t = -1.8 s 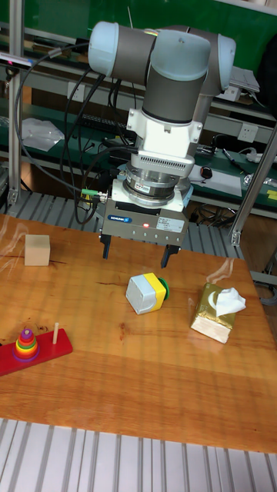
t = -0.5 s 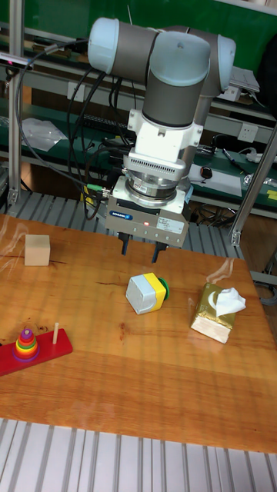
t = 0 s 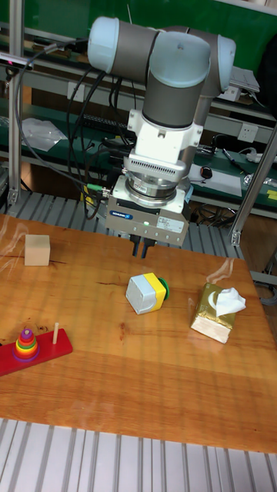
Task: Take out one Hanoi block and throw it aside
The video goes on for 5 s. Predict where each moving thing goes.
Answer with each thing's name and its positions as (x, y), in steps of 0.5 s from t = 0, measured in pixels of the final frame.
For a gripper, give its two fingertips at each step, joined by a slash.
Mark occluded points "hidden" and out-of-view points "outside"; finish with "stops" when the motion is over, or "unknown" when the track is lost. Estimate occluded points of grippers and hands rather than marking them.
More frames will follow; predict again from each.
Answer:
two-finger robot gripper: (135, 256)/(143, 258) (132, 258)/(138, 259) (129, 259)/(134, 261) (120, 261)/(139, 265) (115, 261)/(140, 265) (113, 259)/(138, 264) (119, 257)/(144, 261) (122, 254)/(147, 257) (120, 249)/(144, 252) (119, 249)/(143, 253) (118, 250)/(141, 254)

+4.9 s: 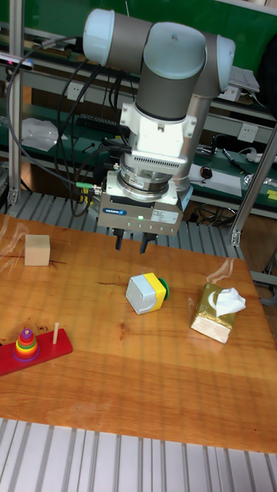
two-finger robot gripper: (118, 249)/(142, 253) (118, 253)/(138, 256) (118, 256)/(134, 260) (116, 259)/(129, 262) (110, 258)/(124, 261) (88, 249)/(103, 252) (67, 252)/(82, 254) (48, 264)/(64, 267) (34, 275)/(50, 278) (33, 279)/(49, 282) (32, 281)/(48, 284)

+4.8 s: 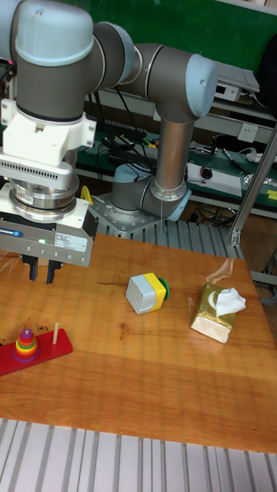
two-finger robot gripper: (33, 281)/(49, 284) (30, 281)/(46, 285) (27, 282)/(43, 286) (24, 283)/(39, 288) (19, 284)/(35, 288) (19, 284)/(35, 286) (19, 284)/(36, 285) (22, 288)/(40, 288) (24, 291)/(41, 291) (20, 292)/(37, 293) (16, 294)/(33, 294)

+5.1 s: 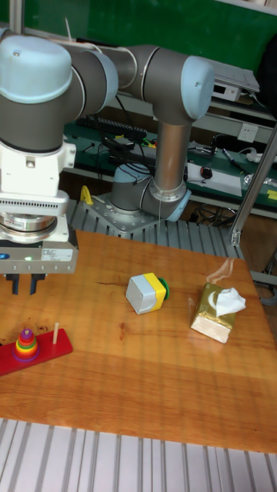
two-finger robot gripper: (16, 294)/(32, 295) (21, 292)/(37, 292) (26, 289)/(42, 288) (27, 290)/(43, 290) (28, 291)/(44, 291) (28, 294)/(44, 294) (24, 305)/(40, 306) (19, 316)/(35, 317) (18, 323)/(34, 323) (18, 325)/(34, 326) (18, 326)/(34, 327)

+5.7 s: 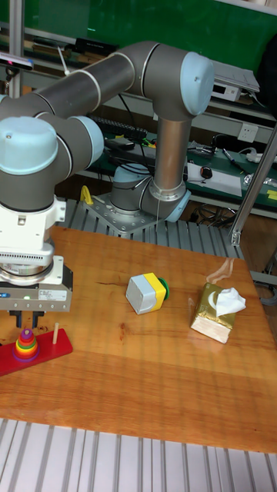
two-finger robot gripper: (19, 327)/(35, 328) (17, 329)/(37, 329) (15, 331)/(39, 331) (13, 333)/(40, 333) (14, 335)/(41, 335) (14, 335)/(40, 336) (14, 336)/(39, 336) (15, 337)/(38, 337) (17, 337)/(35, 338) stops

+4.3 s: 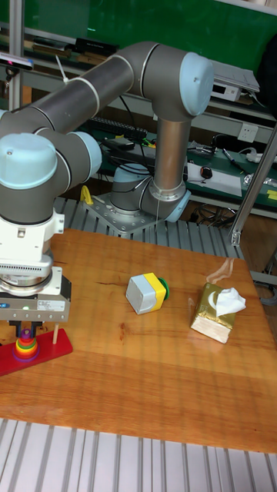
small purple Hanoi ring: (26, 334) (27, 333) (27, 332) (27, 330) (27, 327) (27, 324) (31, 323) (38, 321) (46, 320) (56, 322) (68, 326)
two-finger robot gripper: (19, 337)/(33, 338) (19, 336)/(33, 337) (19, 335)/(34, 336) (19, 333)/(34, 335) (19, 330)/(34, 332) (19, 327)/(34, 329) (24, 326)/(38, 328) (31, 324)/(45, 326) (38, 323)/(53, 325) (48, 324)/(63, 326) (60, 329)/(74, 331)

